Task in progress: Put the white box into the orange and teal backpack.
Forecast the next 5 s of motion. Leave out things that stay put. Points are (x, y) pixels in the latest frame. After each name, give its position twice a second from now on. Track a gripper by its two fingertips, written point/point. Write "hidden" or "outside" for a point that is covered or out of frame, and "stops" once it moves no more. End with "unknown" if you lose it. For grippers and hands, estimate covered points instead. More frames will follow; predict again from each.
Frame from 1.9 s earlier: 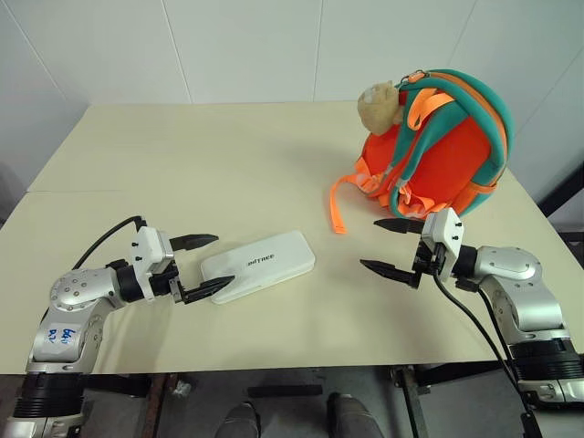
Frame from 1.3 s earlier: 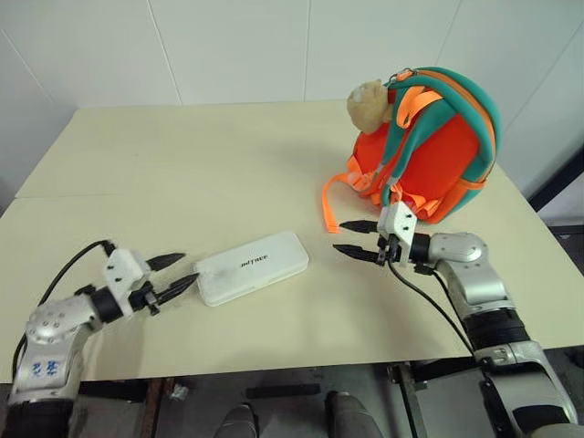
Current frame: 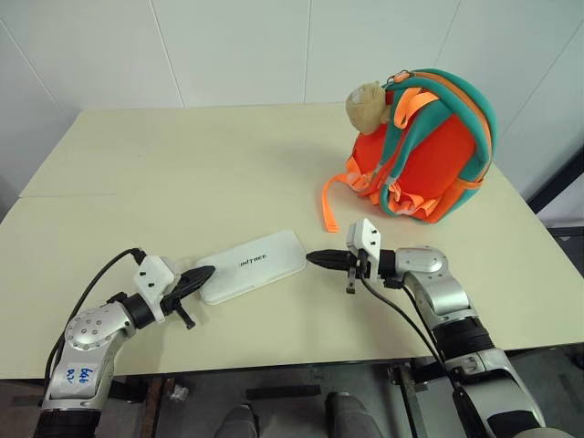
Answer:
white box: (251, 266) (252, 268) (260, 273) (275, 278) (289, 279) (289, 280) (288, 280) (282, 278) (276, 276) (273, 272) (266, 270)
orange and teal backpack: (423, 147) (426, 148) (426, 148) (430, 148) stops
beige plush zipper charm: (367, 108) (369, 108) (369, 108) (373, 108) stops
left gripper: (213, 266)/(215, 268) (200, 271)/(202, 274) (203, 271)/(204, 274) (214, 267)/(218, 274) (219, 263)/(232, 278) (223, 270)/(228, 279) (230, 275)/(228, 278) (240, 272)/(238, 277) (250, 269)/(247, 276) (251, 264)/(249, 273) (245, 264)/(244, 272)
right gripper: (306, 255)/(306, 258) (304, 248)/(304, 251) (314, 261)/(315, 264) (333, 269)/(332, 276) (353, 256)/(347, 273) (348, 263)/(341, 286) (346, 268)/(338, 295) (339, 266)/(330, 294) (331, 264)/(322, 293) (357, 231)/(339, 256) (419, 153)/(384, 164)

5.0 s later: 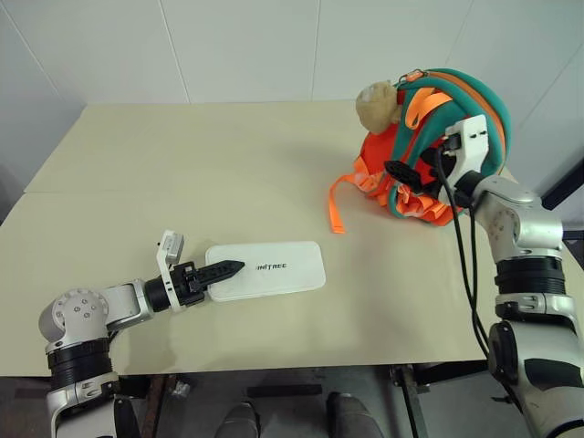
white box: (266, 270) (260, 267) (213, 260) (202, 220) (214, 196) (257, 205) hidden hidden hidden hidden hidden
orange and teal backpack: (434, 148) (430, 146) (362, 170) (362, 194) (363, 210) (365, 211) (363, 211) (360, 211) (358, 213) (357, 212) (352, 215)
beige plush zipper charm: (377, 107) (372, 105) (304, 151) (311, 189) (317, 215) (317, 217) (312, 219) (306, 220) (303, 220) (304, 214) (258, 220)
left gripper: (245, 264)/(244, 272) (241, 261)/(239, 269) (195, 255)/(194, 265) (184, 222)/(183, 233) (195, 202)/(193, 214) (244, 211)/(240, 213) (307, 205)/(304, 211) (297, 181)/(298, 214) (281, 181)/(286, 233) (287, 191)/(294, 233) (243, 205)/(248, 229)
right gripper: (419, 153)/(384, 164) (399, 149)/(366, 157) (327, 183)/(320, 181) (345, 226)/(340, 226) (357, 253)/(351, 255) (348, 253)/(343, 255) (341, 253)/(336, 255) (339, 253)/(333, 255) (337, 253)/(332, 255) (337, 253)/(332, 254) (337, 257)/(332, 259)

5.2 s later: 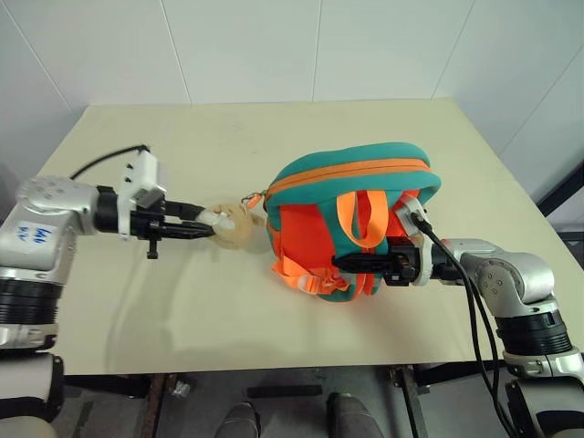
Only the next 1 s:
beige plush zipper charm: (228, 226) (243, 242) (251, 250)
left gripper: (213, 214)/(217, 231) (219, 234)/(225, 256) (222, 244)/(230, 271)

